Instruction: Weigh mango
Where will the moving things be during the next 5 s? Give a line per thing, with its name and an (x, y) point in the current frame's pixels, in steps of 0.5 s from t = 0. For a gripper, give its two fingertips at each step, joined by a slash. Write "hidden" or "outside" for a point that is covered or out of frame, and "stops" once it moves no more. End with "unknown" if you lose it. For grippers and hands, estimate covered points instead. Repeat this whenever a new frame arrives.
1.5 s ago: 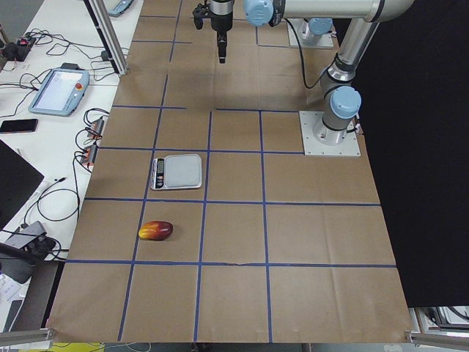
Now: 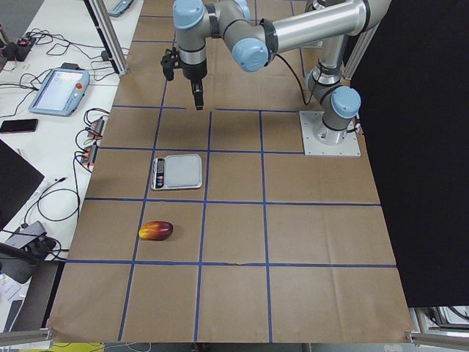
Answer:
red and yellow mango: (155, 230) (155, 230) (155, 230) (155, 230) (156, 230) (156, 229) (160, 213) (166, 190) (172, 167) stops
black robot gripper: (199, 109)/(198, 95) (167, 172)/(169, 156) (144, 219)/(149, 202) (143, 234)/(149, 215) (145, 240)/(151, 221) (148, 240)/(153, 223) (154, 224)/(157, 208) (162, 200)/(163, 185) (170, 176)/(168, 162) (176, 157)/(174, 143) (182, 139)/(180, 125)

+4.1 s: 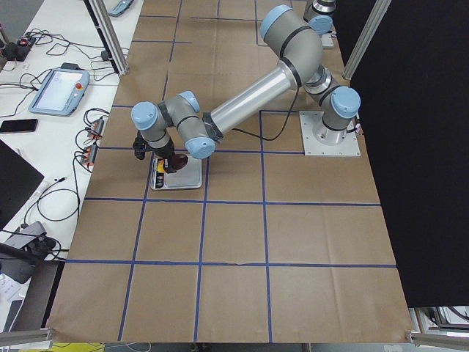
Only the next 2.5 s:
black robot gripper: (171, 172)/(169, 158) (177, 154)/(175, 140) (183, 136)/(181, 122) (189, 118)/(187, 104) (211, 83)/(208, 70) (219, 68)/(217, 56)

